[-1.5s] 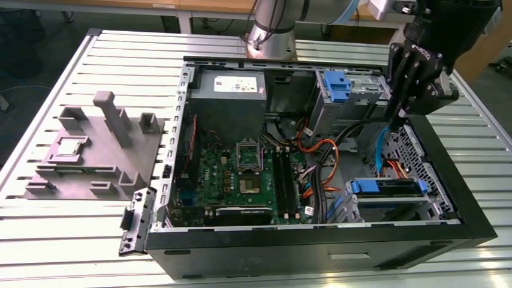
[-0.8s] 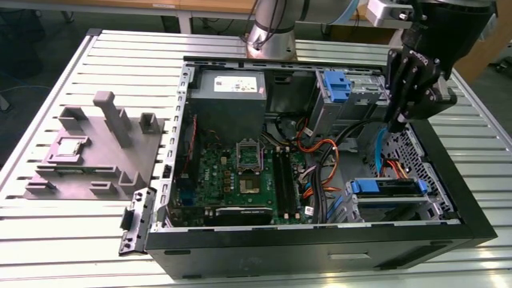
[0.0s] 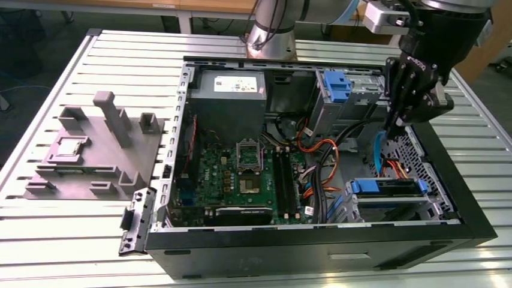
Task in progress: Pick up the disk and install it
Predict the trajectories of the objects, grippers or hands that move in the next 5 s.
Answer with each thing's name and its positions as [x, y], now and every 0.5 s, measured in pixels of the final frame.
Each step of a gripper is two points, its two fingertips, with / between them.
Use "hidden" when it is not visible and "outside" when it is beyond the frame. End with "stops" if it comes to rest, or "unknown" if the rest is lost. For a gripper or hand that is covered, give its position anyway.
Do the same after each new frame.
gripper: [390, 129]/[393, 134] [390, 131]/[393, 136] [391, 135]/[395, 140] [392, 138]/[398, 145] [394, 141]/[397, 145] [395, 142]/[398, 146] [395, 143]/[400, 149] [395, 145]/[401, 151] [397, 147]/[399, 150] [398, 149]/[400, 152] [398, 151]/[400, 154]

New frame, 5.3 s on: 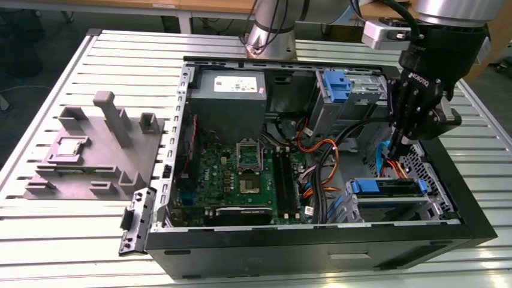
gripper: [397, 151]/[399, 154] [397, 151]/[399, 154] [397, 151]/[399, 154] [395, 152]/[396, 154] [395, 156]/[397, 158] [394, 156]/[396, 159] [393, 156]/[395, 158] [396, 162]/[398, 165] stops

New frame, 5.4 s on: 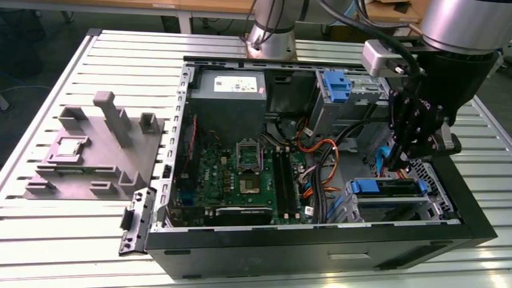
gripper: [396, 163]/[398, 166] [398, 165]/[400, 169] [397, 166]/[399, 169] [397, 166]/[398, 169] [398, 170]/[399, 173] [399, 173]/[400, 177] stops

